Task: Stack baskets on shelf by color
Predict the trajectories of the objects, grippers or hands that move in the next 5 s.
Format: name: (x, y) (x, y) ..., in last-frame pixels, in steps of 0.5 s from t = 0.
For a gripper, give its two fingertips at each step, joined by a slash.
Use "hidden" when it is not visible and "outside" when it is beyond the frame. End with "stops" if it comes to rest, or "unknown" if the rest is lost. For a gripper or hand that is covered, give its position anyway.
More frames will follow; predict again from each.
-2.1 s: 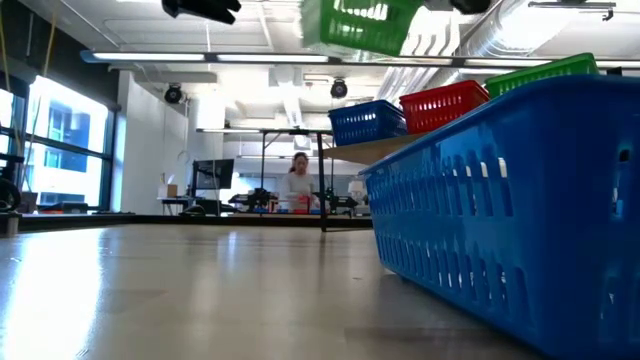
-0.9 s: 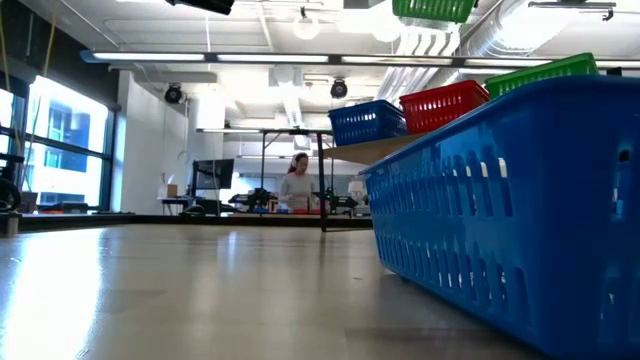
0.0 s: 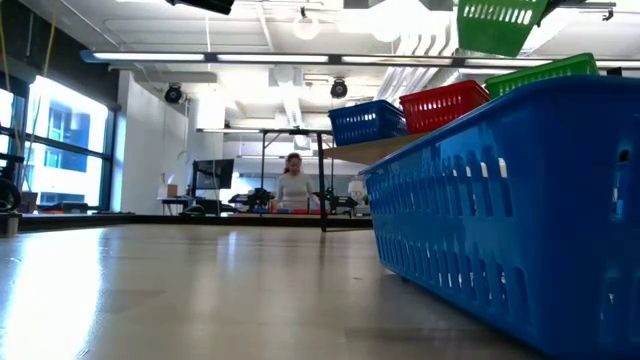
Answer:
green plastic basket: (503, 18) (523, 34) (539, 48) (541, 57) (543, 56) (547, 70) (545, 73) (542, 83) stops
robot's left gripper: (232, 0)/outside (232, 1)/outside outside outside outside outside outside outside outside outside outside
robot's right gripper: (535, 24)/(535, 24) (552, 41)/(552, 41) (570, 57)/(570, 57) (569, 63)/(569, 63) (573, 64)/(573, 64) (568, 59)/(586, 64) (572, 56)/(590, 61) (578, 45)/(595, 51) (549, 27)/(562, 36) (519, 3)/(527, 17) outside

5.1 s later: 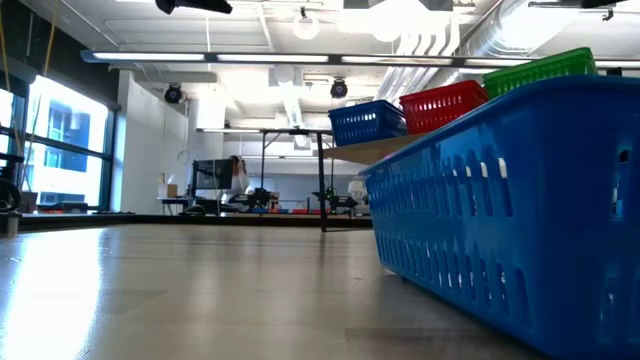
robot's left gripper: outside (231, 3)/outside outside outside (248, 8)/outside outside outside outside outside outside (241, 6)/outside

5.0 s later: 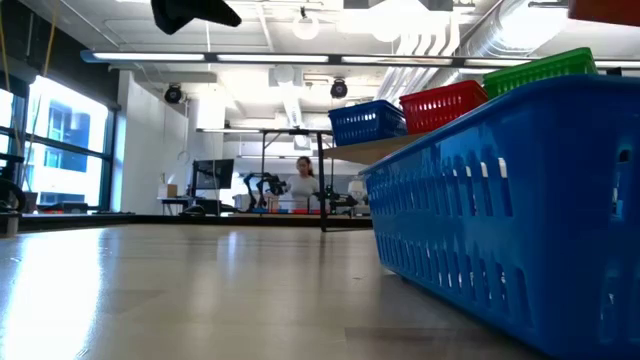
red plastic basket: (610, 4) (504, 3) (455, 11) (445, 26) (438, 40) (462, 33) (462, 57) (455, 72) (452, 80) (449, 82) (444, 100)
robot's left gripper: (241, 6)/outside (253, 38)/(266, 22) (261, 57)/(276, 47) (261, 65)/(275, 57) (262, 66)/(275, 58) (262, 65)/(275, 57) stops
robot's right gripper: outside outside (473, 15)/(473, 15) (470, 45)/(470, 45) (458, 62)/(458, 62) (492, 55)/(492, 55) (485, 83)/(485, 83) (482, 98)/(482, 98) (480, 102)/(480, 102) (479, 102)/(479, 102) (476, 97)/(479, 103)

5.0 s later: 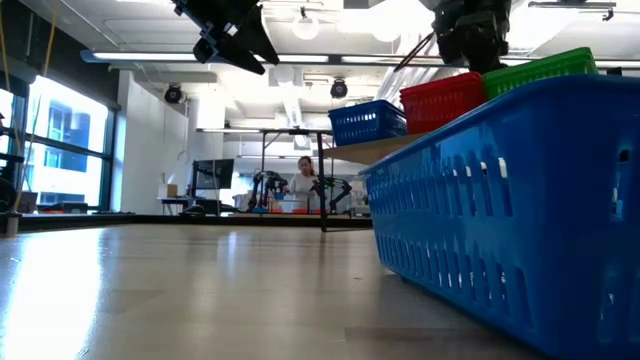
robot's left gripper: (265, 63)/(278, 53) (267, 63)/(279, 52) (271, 61)/(282, 47) (273, 54)/(284, 30) (252, 43)/(264, 9) (238, 18)/outside outside outside (375, 27)/(315, 34) (396, 64)/(337, 91) (417, 25)/(357, 56)
robot's right gripper: (476, 97)/(479, 103) (458, 51)/(462, 59) (461, 6)/(462, 18) outside outside outside outside outside outside stops

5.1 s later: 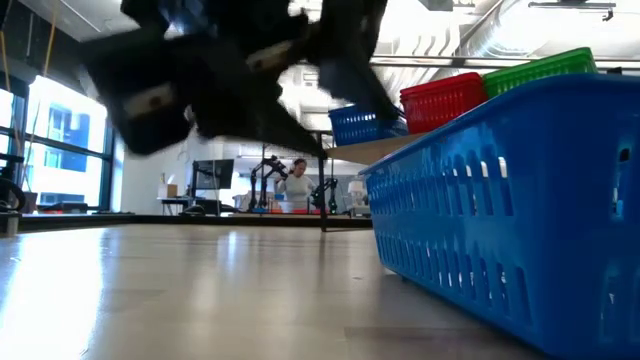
blue plastic basket: (528, 212) (530, 212) (533, 213) (526, 195) (481, 104) (445, 76) (411, 64) (389, 54) (388, 48) (388, 60) (385, 75)
robot's left gripper: (406, 74)/(340, 108) (408, 143)/(344, 186) (426, 161)/(406, 177) (388, 186)/(386, 187) (339, 90)/(339, 90) (291, 40)/(291, 40) (292, 25)/(292, 25) (285, 30)/(284, 31) (282, 22)/(282, 22) (283, 20)/(282, 21) (290, 28)/(284, 32)
robot's right gripper: outside outside outside outside outside outside outside outside/(348, 26) (366, 35)/(359, 57) (368, 42)/(367, 43) (368, 43)/(368, 43)

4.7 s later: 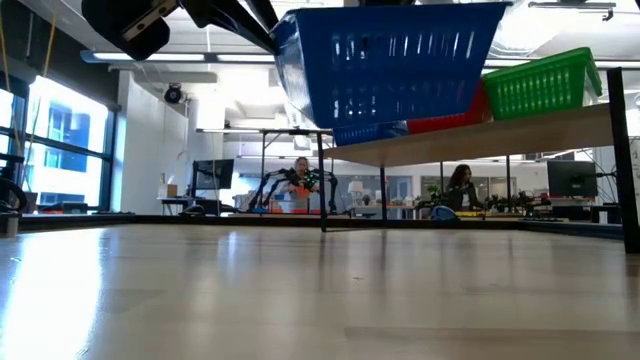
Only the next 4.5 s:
blue plastic basket: (388, 65) (383, 86) (373, 101) (352, 85) (345, 64) (358, 68) (372, 72) (375, 79) (372, 92) (370, 101)
robot's left gripper: (287, 26)/(285, 27) (297, 24)/(280, 36) (280, 39)/(253, 56) (256, 14)/(234, 21) outside (268, 26)/(260, 29) (267, 47)/(262, 50) (266, 56)/(263, 59) stops
robot's right gripper: (368, 42)/(368, 43) (370, 44)/(370, 44) (398, 71)/(398, 71) (389, 55)/(389, 55) (391, 41)/(391, 41) (398, 52)/(398, 52) (410, 65)/(410, 65) (409, 88)/(409, 88) (412, 92)/(412, 92) (403, 102)/(403, 102)

